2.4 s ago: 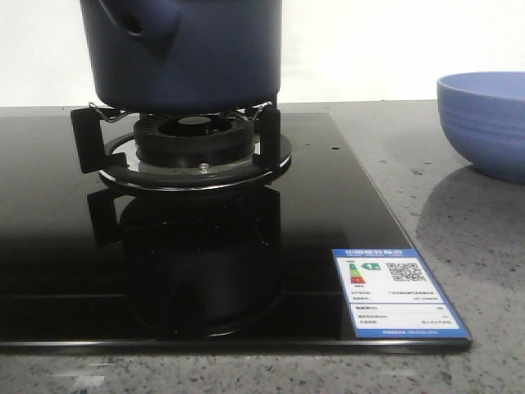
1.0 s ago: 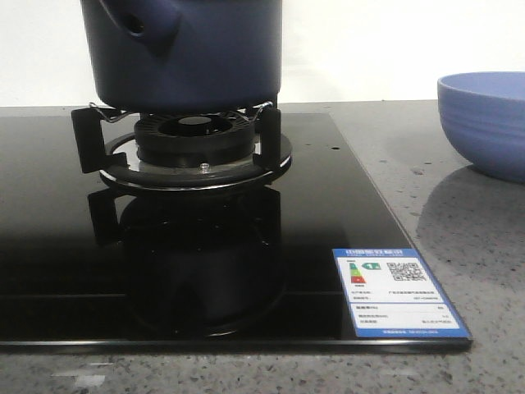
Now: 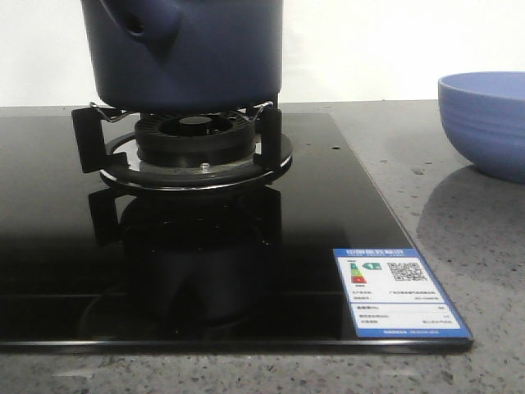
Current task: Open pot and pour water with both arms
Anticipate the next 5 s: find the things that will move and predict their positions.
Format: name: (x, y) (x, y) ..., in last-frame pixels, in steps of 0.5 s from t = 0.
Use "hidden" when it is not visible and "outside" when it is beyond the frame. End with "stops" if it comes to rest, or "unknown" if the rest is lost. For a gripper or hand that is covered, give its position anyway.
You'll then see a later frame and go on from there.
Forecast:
light blue bowl: (487, 125) (487, 125) (487, 125) (487, 123) (486, 117) (486, 113) hidden hidden hidden hidden hidden

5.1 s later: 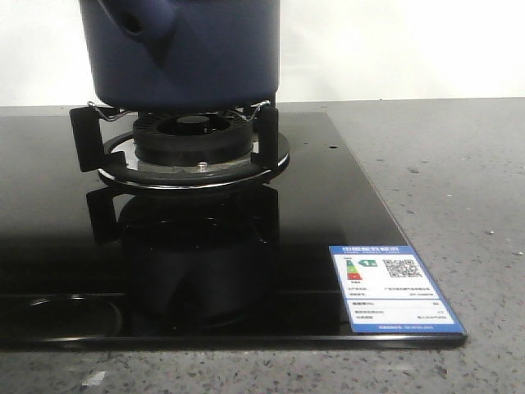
light blue bowl: hidden hidden hidden hidden hidden hidden hidden hidden (485, 98) (485, 117) (485, 121)

